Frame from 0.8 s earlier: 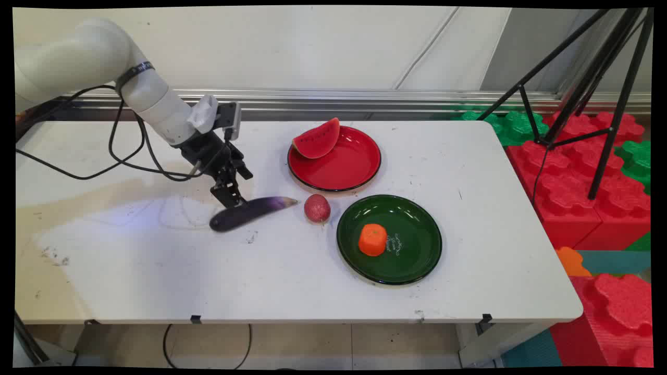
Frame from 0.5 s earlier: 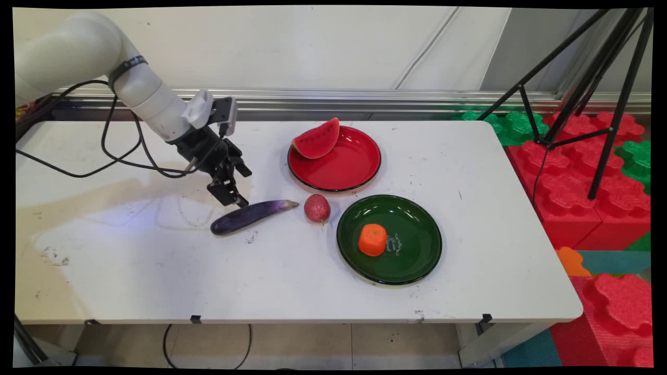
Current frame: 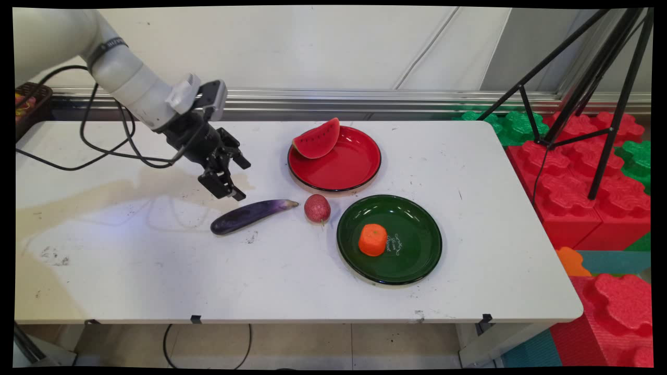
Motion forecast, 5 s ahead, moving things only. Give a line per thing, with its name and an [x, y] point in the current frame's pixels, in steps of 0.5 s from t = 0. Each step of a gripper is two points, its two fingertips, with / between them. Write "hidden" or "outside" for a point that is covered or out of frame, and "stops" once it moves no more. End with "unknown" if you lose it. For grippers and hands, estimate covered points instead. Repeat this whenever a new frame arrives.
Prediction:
orange carrot piece: [372, 240] [372, 240] [372, 240] [372, 240] [372, 240] [372, 240] [372, 240] [372, 240] [372, 235] [370, 228] [354, 215]
black robot gripper: [242, 197]/[247, 166] [256, 192]/[265, 159] [287, 197]/[295, 162] [322, 215]/[328, 179] [344, 229]/[349, 193] [358, 241]/[361, 206] [364, 252]/[367, 216] [368, 254]/[371, 222] [369, 247]/[371, 219] [368, 239]/[369, 213] [353, 227]/[355, 202]

